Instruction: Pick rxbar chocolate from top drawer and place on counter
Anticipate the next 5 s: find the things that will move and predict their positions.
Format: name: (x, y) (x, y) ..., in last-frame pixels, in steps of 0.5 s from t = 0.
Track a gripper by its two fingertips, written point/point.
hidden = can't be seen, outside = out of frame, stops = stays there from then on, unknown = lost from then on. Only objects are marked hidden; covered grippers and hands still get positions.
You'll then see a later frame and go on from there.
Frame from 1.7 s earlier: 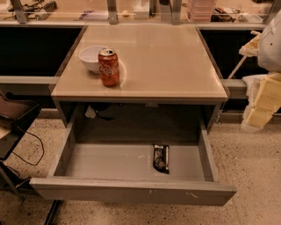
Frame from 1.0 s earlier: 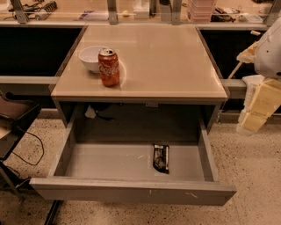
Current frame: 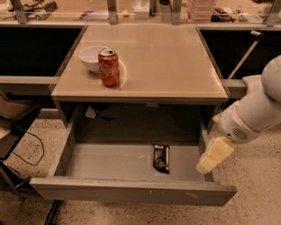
robot gripper with yellow fingers: (201, 170)/(214, 119) (186, 170)/(200, 122) (172, 170)/(187, 126) (171, 169)/(189, 129) (171, 153)/(190, 127) (168, 145)/(186, 128) (161, 151)/(179, 133) (151, 160)/(168, 140) (147, 161)/(164, 141) (143, 172)/(164, 150) (143, 174)/(164, 154)

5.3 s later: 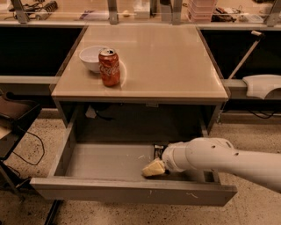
black rxbar chocolate bar: (161, 159) (160, 158) (159, 153) (171, 122) (182, 89) (175, 73) (157, 69) (157, 75) stops
robot gripper with yellow fingers: (143, 173)/(163, 155) (148, 164)/(158, 156) (150, 157)/(157, 150) (162, 125)/(169, 118) (175, 92)/(180, 85) (167, 73)/(174, 68) (150, 68)/(156, 64) (149, 75)/(156, 70) (150, 75)/(156, 70) (150, 75)/(156, 70) (146, 77)/(159, 67)

